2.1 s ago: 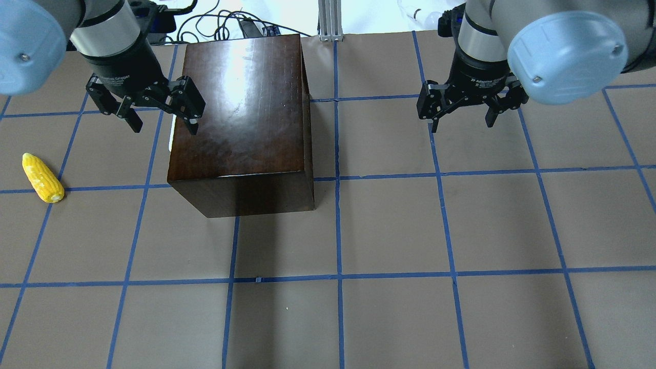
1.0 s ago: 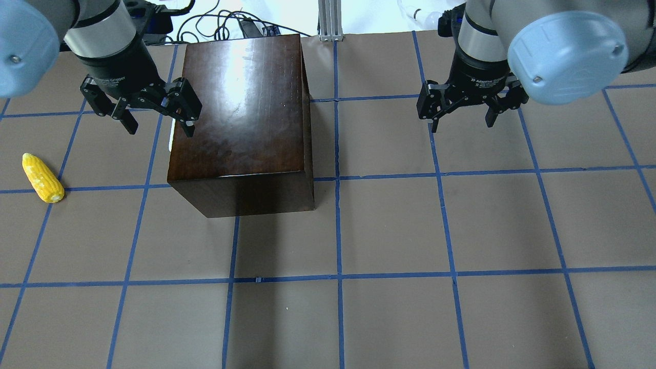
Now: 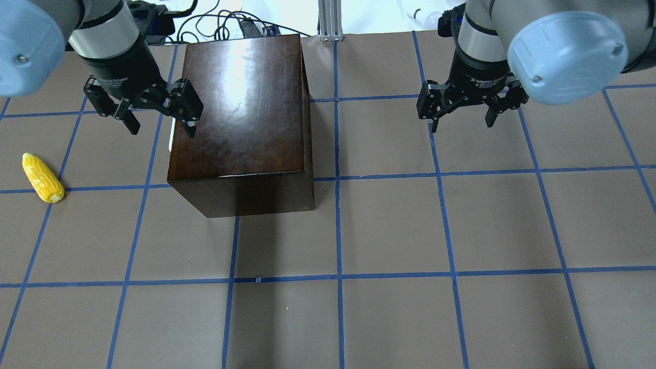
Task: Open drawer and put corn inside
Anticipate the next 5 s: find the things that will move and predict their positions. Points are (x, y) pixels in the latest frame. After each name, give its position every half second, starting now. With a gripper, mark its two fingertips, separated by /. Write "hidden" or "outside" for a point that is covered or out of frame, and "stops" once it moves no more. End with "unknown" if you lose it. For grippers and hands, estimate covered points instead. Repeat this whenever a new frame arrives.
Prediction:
robot's left gripper: (140, 131)/(191, 133) (134, 124)/(185, 125) (86, 107)/(136, 104) (74, 105)/(116, 105) (98, 113)/(132, 110) (129, 120)/(157, 114) (143, 124)/(170, 118) (153, 124)/(180, 119) (158, 128)/(184, 123) stops

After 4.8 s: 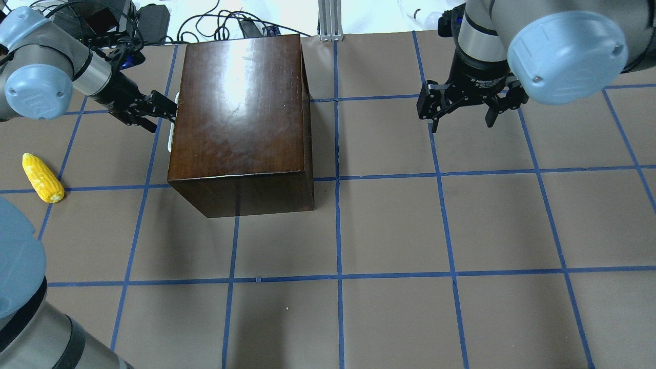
wooden drawer with white handle: (209, 124) (202, 125) (194, 126) (186, 127) (179, 127) (174, 128) (168, 128) (164, 129) (158, 130) stops
robot's left gripper: (158, 130)/(184, 125) (151, 127)/(176, 124) (139, 127)/(165, 124) (130, 128)/(156, 126) (122, 128)/(147, 127) (114, 129)/(138, 128) (109, 130)/(133, 129) (105, 131)/(130, 130) (96, 133)/(120, 133) (89, 133)/(114, 133) (51, 134)/(83, 130)

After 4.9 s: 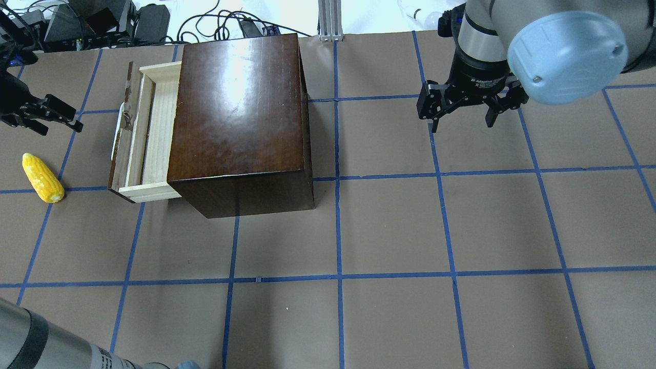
yellow corn cob: (43, 178) (43, 178) (43, 178) (43, 178) (43, 178) (43, 178) (45, 175) (50, 147) (57, 110) (71, 82) (112, 93)
robot's left gripper: (55, 132)/(86, 130) (23, 148)/(57, 138) (9, 162)/(43, 148) (21, 181)/(54, 161) (30, 188)/(62, 169) (33, 187)/(63, 169) (44, 182)/(58, 174) (37, 157)/(52, 150) (40, 105)/(52, 102) (79, 82)/(91, 80) (123, 95)/(134, 94)

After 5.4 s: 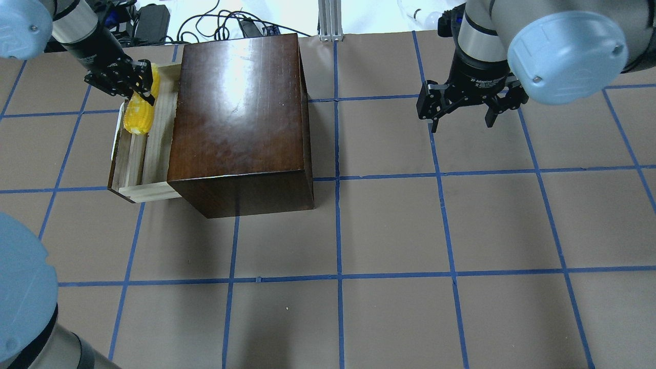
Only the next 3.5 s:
yellow corn cob: (141, 100) (151, 116) (155, 124) (159, 132) stops
robot's left gripper: (141, 104)/(152, 103) (153, 121)/(163, 119) (157, 128)/(166, 126) (150, 128)/(175, 123) (141, 110)/(177, 105) (129, 87)/(168, 82) (127, 81)/(171, 80) (154, 99)/(201, 96)

